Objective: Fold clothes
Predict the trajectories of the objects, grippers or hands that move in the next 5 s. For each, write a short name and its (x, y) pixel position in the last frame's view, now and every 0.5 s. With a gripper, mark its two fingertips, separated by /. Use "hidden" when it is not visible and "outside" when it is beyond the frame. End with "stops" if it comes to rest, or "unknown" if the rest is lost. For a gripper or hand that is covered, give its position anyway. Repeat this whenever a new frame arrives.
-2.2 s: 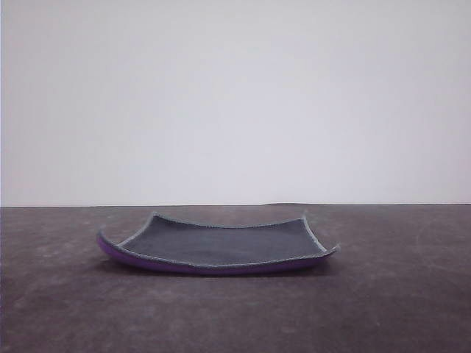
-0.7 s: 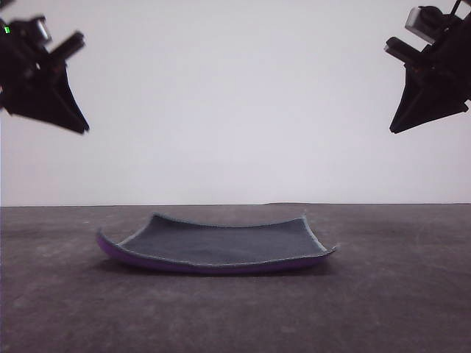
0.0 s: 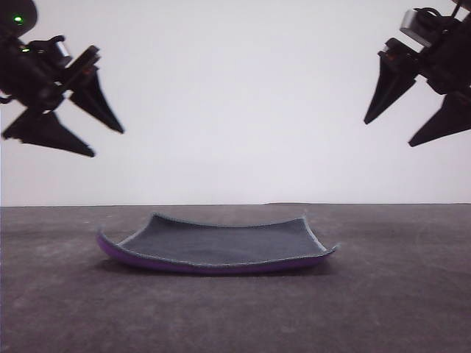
purple and grey cloth: (219, 246) (219, 246) (219, 246) (219, 246) (219, 246) (219, 240) (219, 231) (219, 228) (217, 239) (216, 252) (216, 252)
robot's left gripper: (98, 150)/(118, 135) (146, 201)/(164, 187) (153, 220)/(171, 207) (163, 218)/(163, 218) (166, 217)/(166, 217) (166, 206)/(166, 206) (151, 201)/(151, 201) (136, 197)/(136, 197) (121, 207)/(140, 180) (108, 196)/(138, 153) (47, 117)/(82, 100)
robot's right gripper: (368, 123)/(402, 141) (314, 191)/(342, 209) (271, 206)/(296, 224) (277, 221)/(286, 228) (299, 223)/(299, 223) (289, 212)/(289, 212) (294, 189)/(294, 190) (310, 199)/(310, 200) (312, 192)/(324, 215) (326, 152)/(343, 182) (409, 105)/(439, 119)

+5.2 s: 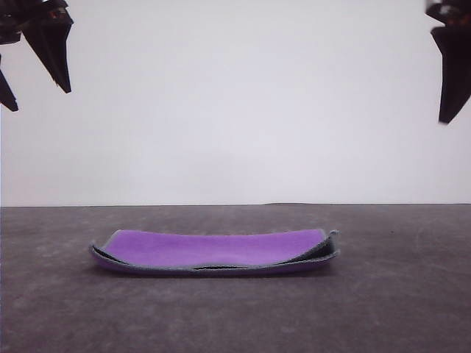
purple and grey cloth: (216, 252) (216, 252) (216, 252) (206, 247) (184, 241) (159, 241) (147, 239) (135, 239) (133, 245) stops
robot's left gripper: (24, 106)/(61, 93) (28, 103)/(64, 88) (31, 103)/(67, 86) (32, 103)/(67, 86) (32, 103)/(67, 85) (31, 103)/(67, 86) (31, 103)/(67, 86) (31, 103)/(67, 86) (31, 103)/(66, 86) (18, 118)/(55, 98) (19, 149)/(49, 131)
robot's right gripper: (444, 123)/outside (337, 199)/(364, 232) (294, 221)/(319, 255) (289, 231)/(289, 231) (209, 179)/(209, 179) (128, 191)/(129, 192) (106, 200)/(118, 216) (111, 170)/(131, 209) (159, 86)/(176, 125) (314, 115)/(341, 128) (402, 86)/(417, 90)

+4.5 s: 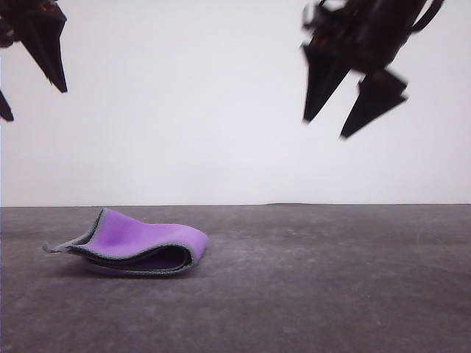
robot's left gripper: (18, 118)/(55, 98) (19, 149)/(49, 131) (35, 139)/(35, 139) (38, 138)/(38, 138) (23, 47)/(23, 47) outside outside stops
robot's right gripper: (314, 115)/(341, 128) (402, 86)/(417, 90) (414, 91)/(415, 91) (411, 89)/(412, 89) (411, 89)/(412, 89) (411, 89)/(412, 89) (411, 89)/(412, 89) (411, 89)/(412, 89) (441, 58)/(441, 58) outside outside

